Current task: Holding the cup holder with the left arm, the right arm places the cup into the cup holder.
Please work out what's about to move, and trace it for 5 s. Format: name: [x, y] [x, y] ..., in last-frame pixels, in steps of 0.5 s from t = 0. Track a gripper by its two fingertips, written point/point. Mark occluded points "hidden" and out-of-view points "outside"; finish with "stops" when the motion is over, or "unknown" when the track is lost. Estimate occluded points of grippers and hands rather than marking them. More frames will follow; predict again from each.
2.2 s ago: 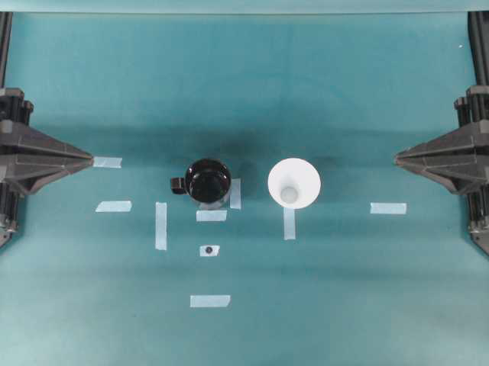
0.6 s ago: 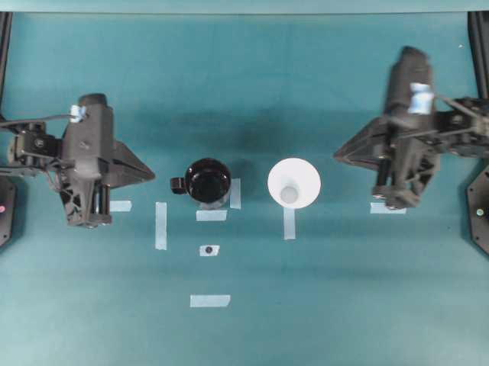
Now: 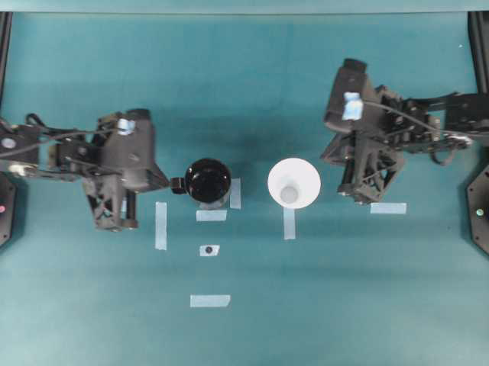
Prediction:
black cup holder with handle: [206, 183] [206, 183] [206, 183] [206, 183] [206, 183] [206, 183] [206, 183] [208, 183] [213, 182] [219, 182] [227, 180]
robot's left gripper: [168, 183]/[168, 184] [179, 185]/[179, 187] [174, 185]/[173, 189] [187, 159]/[183, 207] [189, 167]/[186, 213] [191, 165]/[189, 210] [191, 165]/[189, 210] [190, 178]/[189, 197] [190, 183]/[189, 195] [192, 181]/[192, 193] [203, 177]/[202, 190]
robot's right gripper: [323, 158]/[323, 157] [315, 160]/[315, 159] [310, 170]/[317, 147] [303, 179]/[316, 135] [298, 177]/[311, 134] [294, 178]/[307, 136] [291, 177]/[305, 136] [293, 167]/[300, 147] [292, 167]/[294, 162] [293, 165]/[293, 164] [298, 164]/[298, 162]

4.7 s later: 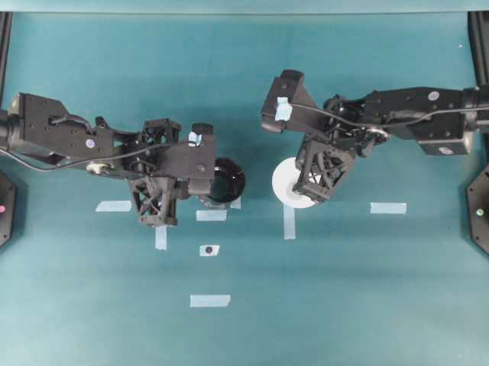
black cup holder with handle: [222, 181] [230, 179] [239, 177] [245, 177] [248, 179] [250, 182] stops
white paper cup: [297, 182] [301, 175] [305, 169] [304, 165] [297, 166] [289, 167] [278, 170] [265, 177] [259, 182] stops
robot's left gripper: [196, 180]/[195, 192] [205, 177]/[204, 189] [214, 173]/[214, 186] [222, 177]/[221, 190] [224, 180]/[224, 193] [228, 181]/[227, 194] stops
robot's right gripper: [296, 166]/[297, 164] [298, 160]/[299, 158] [306, 152]/[307, 150] [307, 144]/[308, 142] [304, 141]/[305, 140] [296, 144]/[296, 142] [277, 152]/[277, 150] [264, 158]/[265, 157] [259, 165]/[260, 164] [259, 165]/[260, 164] [256, 172]/[263, 157]

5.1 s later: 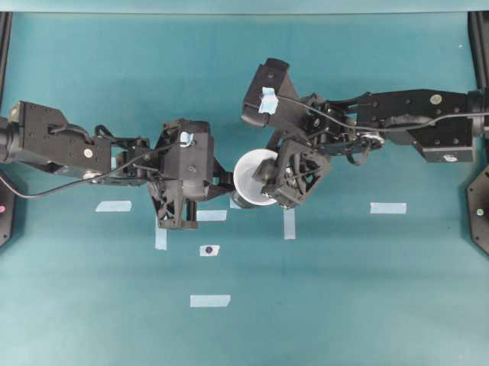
black cup holder with handle: [252, 182] [253, 182] [254, 185] [252, 187] [249, 189] [247, 191] stops
white paper cup: [260, 178] [261, 178] [261, 179] [257, 181] [252, 182] [248, 184] stops
robot's left gripper: [230, 179]/[229, 192] [232, 179]/[231, 192] [233, 182]/[233, 195] [230, 187]/[230, 199] [228, 188]/[228, 200] [228, 183]/[228, 206] [229, 173]/[229, 215] [227, 174]/[227, 216] [227, 174]/[227, 215] [227, 173]/[227, 215] [223, 171]/[223, 213]
robot's right gripper: [254, 178]/[265, 152] [251, 186]/[268, 144] stops

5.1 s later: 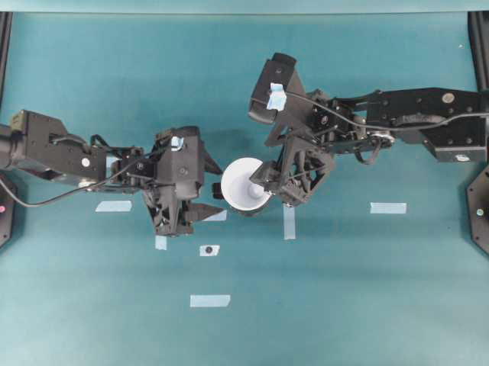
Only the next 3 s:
robot's left gripper: [222, 171]/[222, 214] [218, 177]/[219, 220] [212, 178]/[213, 221] [209, 169]/[211, 211] stops
robot's right gripper: [251, 182]/[268, 141] [251, 180]/[268, 138] [253, 180]/[270, 138] [254, 185]/[269, 142] [260, 186]/[276, 143] stops

